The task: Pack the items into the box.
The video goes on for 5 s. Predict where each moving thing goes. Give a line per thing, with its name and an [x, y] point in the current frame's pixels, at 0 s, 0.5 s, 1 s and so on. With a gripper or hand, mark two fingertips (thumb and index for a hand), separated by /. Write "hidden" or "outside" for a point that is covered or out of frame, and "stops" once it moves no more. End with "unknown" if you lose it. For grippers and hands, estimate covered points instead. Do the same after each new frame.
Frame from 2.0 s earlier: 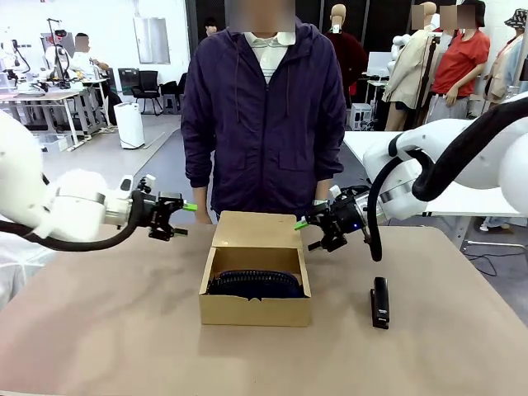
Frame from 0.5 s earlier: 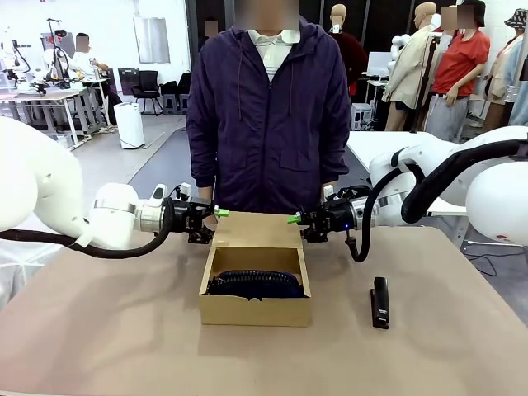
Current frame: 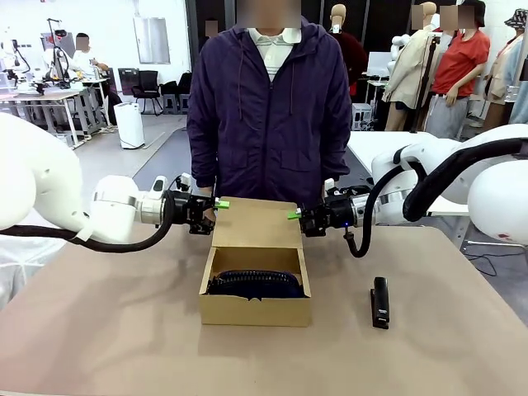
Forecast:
cardboard box with hinged lid: [256, 266] [256, 257] [256, 252] [256, 252] [256, 253] [256, 261] [256, 272] [256, 280] [256, 286] stops
robot's left gripper: [230, 207]/[228, 225] [229, 197]/[227, 213] [219, 199]/[219, 209] [217, 201]/[218, 209] [217, 200]/[218, 206] [212, 203]/[218, 197] [202, 225]/[214, 211] [195, 234]/[209, 217] [162, 230]/[175, 213] [194, 246]/[206, 223] [211, 285]/[226, 260]
robot's right gripper: [290, 229]/[289, 216] [292, 217]/[292, 205] [293, 202]/[294, 193] [294, 206]/[295, 197] [293, 206]/[295, 198] [286, 211]/[295, 211] [288, 219]/[296, 226] [291, 236]/[304, 249] [322, 231]/[336, 248] [287, 230]/[293, 250] [278, 253]/[281, 274]

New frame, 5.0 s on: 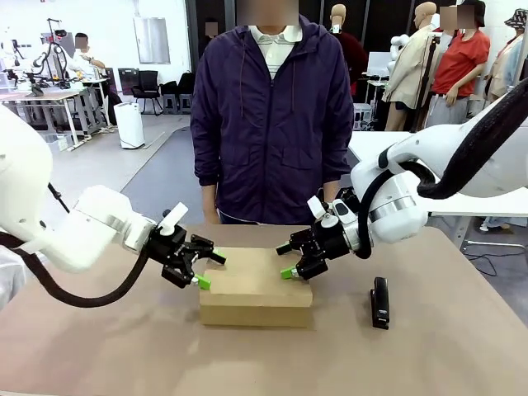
hand on the left: [221, 229]/[216, 239] [220, 230]/[215, 240] [219, 230]/[214, 240] [218, 225]/[213, 234] [224, 203]/[220, 210] [223, 235]/[219, 245] [221, 268]/[218, 280] [222, 286]/[215, 301] [226, 283]/[210, 302] [222, 197]/[217, 203] [209, 226]/[203, 234]
hand on the right: [317, 230]/[322, 240] [316, 230]/[321, 240] [314, 230]/[319, 240] [313, 226]/[317, 235] [305, 207]/[309, 214] [297, 238]/[300, 247] [289, 269]/[291, 280] [289, 289]/[295, 307] [303, 291]/[315, 323] [296, 207]/[294, 209] [304, 228]/[308, 235]
robot's left gripper: [211, 285]/[226, 260] [208, 285]/[223, 262] [167, 225]/[181, 221] [122, 196]/[124, 213] [101, 190]/[102, 211] [107, 192]/[107, 212] stops
robot's right gripper: [278, 253]/[281, 274] [278, 254]/[282, 274] [309, 230]/[317, 231] [374, 218]/[379, 197] [399, 220]/[403, 196] stops

